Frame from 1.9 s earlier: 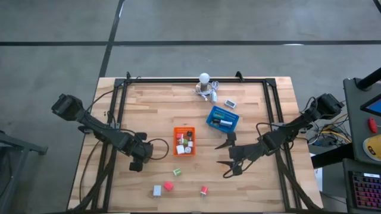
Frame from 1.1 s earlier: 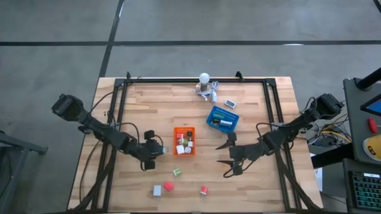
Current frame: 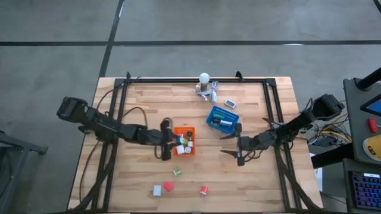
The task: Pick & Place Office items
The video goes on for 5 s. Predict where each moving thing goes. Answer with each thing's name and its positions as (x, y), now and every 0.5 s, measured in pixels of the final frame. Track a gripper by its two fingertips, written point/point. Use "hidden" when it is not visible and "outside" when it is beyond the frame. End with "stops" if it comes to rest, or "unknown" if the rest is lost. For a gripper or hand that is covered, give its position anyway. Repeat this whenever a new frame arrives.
robot's left gripper: (181, 139)/(181, 144) (182, 140)/(182, 145) (182, 139)/(182, 145) (183, 136)/(182, 148) (177, 145)/(176, 158) (174, 155)/(175, 168) stops
robot's right gripper: (220, 150)/(219, 139) (220, 150)/(220, 139) (220, 150)/(220, 139) (220, 150)/(220, 139) (220, 150)/(220, 139) (220, 151)/(220, 140) (221, 163)/(219, 152) (212, 188)/(208, 178) (212, 196)/(205, 187) (208, 196)/(200, 187) (208, 196)/(200, 187)

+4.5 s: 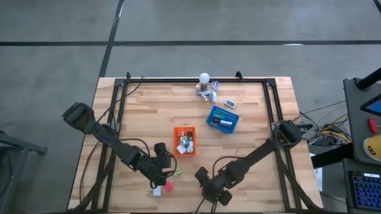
red and white plug adapter: hidden hidden hidden hidden hidden (189, 178) (187, 153) (185, 147) stops
robot's left gripper: (174, 157)/(174, 170) (174, 157)/(174, 170) (174, 157)/(174, 170) (174, 156)/(175, 169) (174, 151)/(175, 164) (171, 146)/(176, 159) (171, 145)/(176, 158) (171, 146)/(175, 159) (170, 145)/(175, 157) (170, 144)/(174, 157) (171, 153)/(173, 166)
robot's right gripper: (208, 196)/(200, 187) (208, 196)/(200, 187) (206, 196)/(199, 188) (205, 194)/(201, 190) (197, 196)/(194, 192) (188, 184)/(186, 179) (183, 152)/(182, 147) (183, 150)/(183, 145) (185, 146)/(184, 141) (183, 148)/(182, 138) (181, 154)/(178, 144)

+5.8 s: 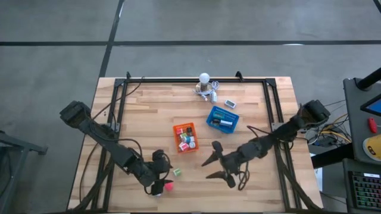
green plug adapter: (177, 172) (177, 172) (177, 172) hidden hidden hidden hidden (184, 165) (183, 154) (183, 143) (183, 135)
robot's left gripper: (173, 167)/(173, 181) (177, 167)/(178, 180) (176, 165)/(178, 178) (176, 166)/(179, 178) (177, 165)/(179, 173) (177, 168)/(178, 173) (179, 165)/(180, 170) (184, 162)/(185, 167) (181, 148)/(181, 153) (183, 138)/(183, 143) (182, 132)/(183, 137)
robot's right gripper: (205, 177)/(201, 166) (215, 171)/(212, 159) (217, 170)/(214, 159) (217, 170)/(215, 159) (217, 170)/(215, 159) (216, 169)/(214, 158) (216, 169)/(215, 158) (218, 174)/(215, 163) (216, 170)/(213, 160) (216, 163)/(213, 153) (217, 162)/(215, 151)

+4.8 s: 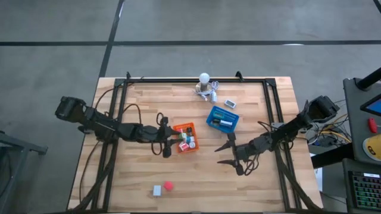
robot's left gripper: (182, 135)/(183, 139) (182, 129)/(183, 133) (183, 129)/(184, 134) (183, 131)/(184, 136) (182, 131)/(183, 136) (183, 128)/(184, 138) (182, 124)/(183, 135) (170, 147)/(166, 159) (168, 165)/(163, 177) (172, 175)/(166, 186) (173, 182)/(166, 193)

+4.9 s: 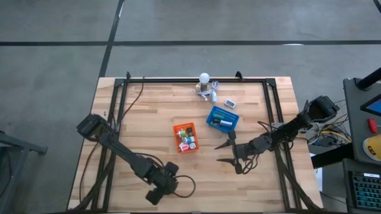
pink-red cube charger: hidden hidden hidden hidden (174, 174) (177, 150) (186, 133) (190, 131) (188, 131) (187, 133) (186, 134)
robot's left gripper: (173, 182)/(166, 193) (173, 180)/(167, 191) (172, 180)/(169, 190) (171, 183)/(168, 189) (179, 172)/(178, 179) (180, 146)/(181, 152) (188, 128)/(189, 134) (194, 128)/(195, 133) (190, 129)/(191, 135) (189, 132)/(189, 137) (188, 132)/(188, 138)

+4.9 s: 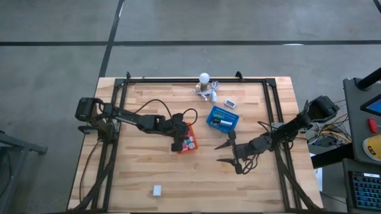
robot's left gripper: (188, 132)/(188, 138) (188, 132)/(188, 138) (188, 132)/(188, 139) (188, 133)/(188, 140) (189, 127)/(188, 140) (186, 123)/(185, 138) (180, 121)/(179, 136) stops
robot's right gripper: (216, 159)/(215, 149) (216, 159)/(215, 149) (216, 158)/(214, 148) (216, 158)/(214, 147) (216, 157)/(214, 147) (215, 138)/(219, 128) (220, 113)/(225, 105) (226, 110)/(230, 102) (227, 108)/(230, 98) (228, 107)/(231, 98) (225, 111)/(227, 102)

